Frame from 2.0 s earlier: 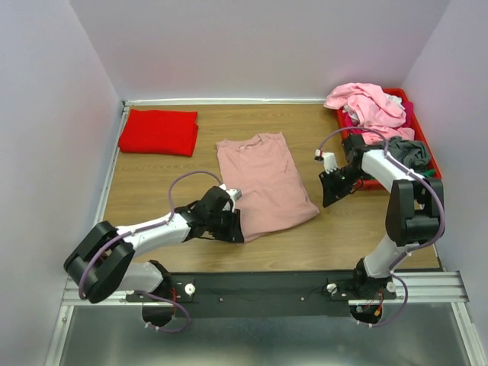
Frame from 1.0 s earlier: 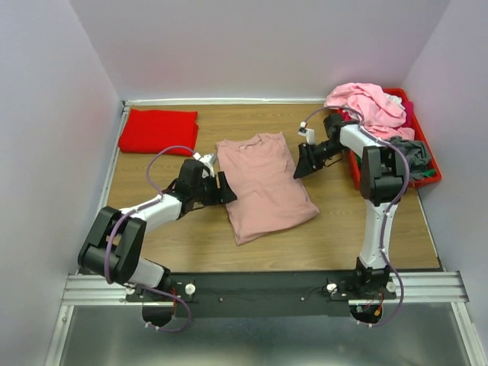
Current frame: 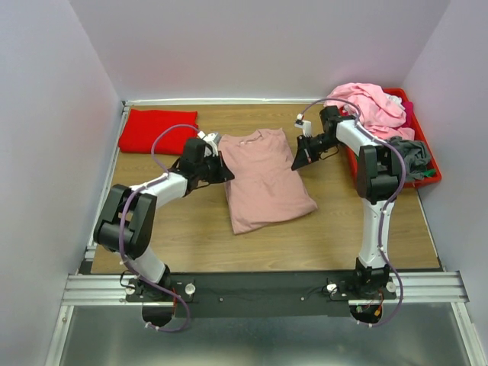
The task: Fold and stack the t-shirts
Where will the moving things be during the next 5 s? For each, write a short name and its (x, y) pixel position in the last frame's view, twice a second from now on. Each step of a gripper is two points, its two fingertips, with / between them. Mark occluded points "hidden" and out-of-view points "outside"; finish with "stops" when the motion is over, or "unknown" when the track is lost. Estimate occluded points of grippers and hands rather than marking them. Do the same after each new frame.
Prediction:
dusty pink t-shirt: (264, 181) (264, 176) (263, 173) (262, 172) (262, 172) (262, 172) (262, 172) (264, 175) (265, 181) stops
robot's left gripper: (234, 176)/(234, 176) (232, 169)/(232, 169) (229, 164)/(229, 164) (218, 160)/(225, 159) (216, 191)/(229, 191) (227, 205)/(237, 205) (237, 209)/(237, 209) (233, 212)/(233, 212) (226, 217)/(235, 216) (227, 161)/(242, 178) (241, 216)/(238, 236)
robot's right gripper: (292, 169)/(292, 169) (291, 159)/(291, 159) (291, 152)/(291, 152) (293, 157)/(298, 156) (302, 188)/(309, 185) (302, 198)/(309, 195) (304, 198)/(305, 198) (314, 204)/(314, 204) (320, 217)/(325, 214) (313, 221)/(309, 199) (308, 232)/(302, 209)

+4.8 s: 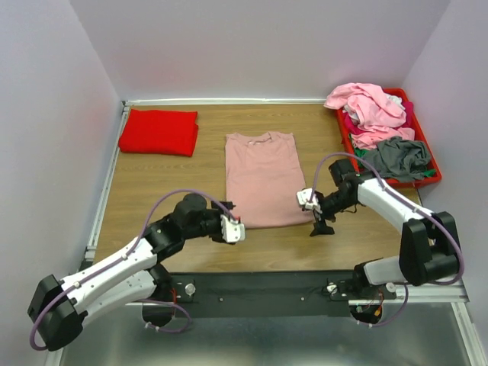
dusty pink t-shirt: (265, 181) (265, 181) (265, 181) (264, 182) (265, 196) (266, 180) (259, 165) stops
robot's left gripper: (236, 207)/(238, 227) (240, 219)/(235, 239) (239, 212)/(237, 225) (237, 222)/(237, 222) (246, 238)/(246, 238) (235, 169)/(235, 169) (226, 142)/(226, 142) (226, 142)/(226, 142) (226, 149)/(226, 149) (227, 149)/(227, 149) (230, 148)/(230, 148)
robot's right gripper: (310, 234)/(303, 211) (305, 225)/(301, 203) (305, 228)/(300, 209) (303, 218)/(303, 218) (308, 215)/(308, 215) (297, 162)/(297, 162) (283, 136)/(283, 136) (280, 135)/(280, 135) stops

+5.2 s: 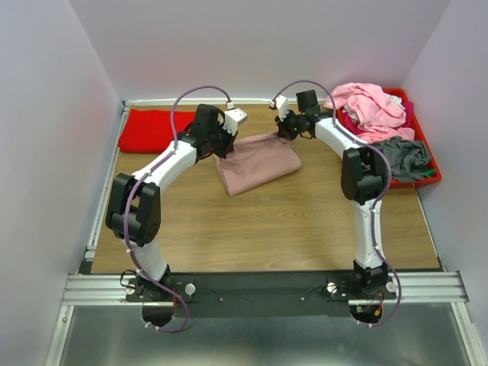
dusty pink t-shirt: (258, 162) (260, 165) (267, 172) (268, 181) (268, 187) (268, 184) (257, 180) (247, 177) (242, 176) (239, 175) (237, 173)
robot's left gripper: (231, 149)/(231, 149) (240, 152)/(240, 152) (256, 184)/(256, 184) (271, 206)/(271, 206) (273, 221)/(273, 221) (253, 192)/(253, 192) (225, 171)/(225, 171) (209, 171)/(209, 171) (204, 172)/(204, 172) (202, 174)/(202, 174) (200, 176)/(200, 176)
robot's right gripper: (279, 135)/(279, 135) (284, 136)/(284, 136) (301, 155)/(301, 155) (311, 169)/(311, 169) (314, 173)/(314, 173) (299, 156)/(299, 156) (273, 142)/(273, 142) (258, 143)/(258, 143) (254, 145)/(254, 145) (248, 142)/(248, 142) (244, 141)/(244, 141)

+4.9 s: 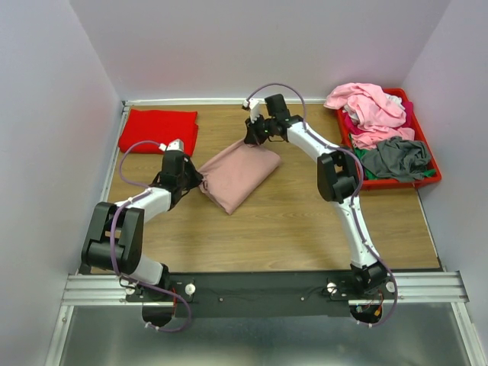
dusty pink t-shirt: (238, 174) (232, 171) (227, 172) (218, 173) (213, 173) (211, 173) (220, 175) (245, 182) stops
robot's left gripper: (201, 176)/(201, 176) (195, 175)/(195, 175) (193, 182)/(193, 182) (180, 176)/(180, 176) (155, 174)/(173, 161) (165, 179)/(181, 170) (180, 196)/(194, 185) (203, 207)/(218, 199) (206, 197)/(210, 196) (222, 191)/(222, 191) (219, 205)/(219, 205)
robot's right gripper: (245, 142)/(245, 142) (235, 134)/(235, 134) (227, 141)/(227, 141) (232, 138)/(243, 132) (245, 140)/(257, 134) (243, 152)/(253, 150) (259, 173)/(259, 173) (283, 184)/(293, 181) (289, 176)/(292, 174) (271, 182)/(272, 182) (273, 181)/(275, 181)

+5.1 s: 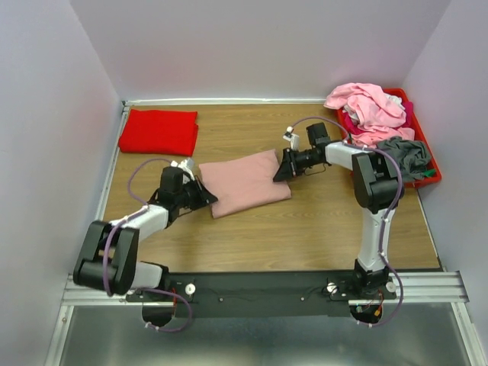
dusty pink t-shirt: (246, 182) (246, 182) (246, 183) (246, 183) (248, 183) (257, 185) (257, 185) (265, 186) (271, 190) (241, 180) (213, 160)
robot's left gripper: (217, 198)/(217, 198) (216, 184)/(223, 182) (208, 190)/(215, 188) (193, 177)/(209, 171) (208, 175)/(224, 169) (223, 174)/(235, 172) (211, 179)/(230, 175) (229, 181)/(245, 181) (244, 190)/(244, 190) (214, 173)/(214, 173) (189, 144)/(189, 144)
robot's right gripper: (274, 179)/(275, 179) (266, 153)/(267, 153) (272, 155)/(275, 155) (283, 153)/(288, 151) (284, 165)/(290, 164) (284, 165)/(290, 164) (285, 165)/(291, 164) (287, 163)/(293, 161) (288, 162)/(294, 161) (294, 159)/(300, 158) (294, 159)/(300, 158)

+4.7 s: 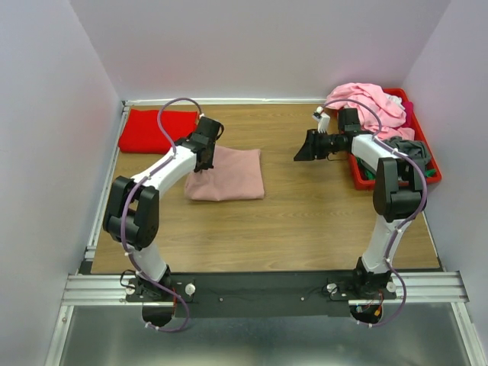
dusty pink t-shirt: (226, 175) (205, 150) (190, 136) (179, 129) (168, 123) (164, 117) (161, 113) (163, 117) (162, 118) (159, 120) (156, 124)
robot's left gripper: (200, 165)/(200, 165) (182, 132)/(182, 132) (166, 115)/(166, 115) (159, 106)/(159, 106) (154, 99)/(154, 99) (153, 94)/(153, 94) (151, 89)/(151, 89) (157, 97)/(157, 97) (154, 98)/(154, 98) (154, 101)/(154, 101) (137, 98)/(152, 104)

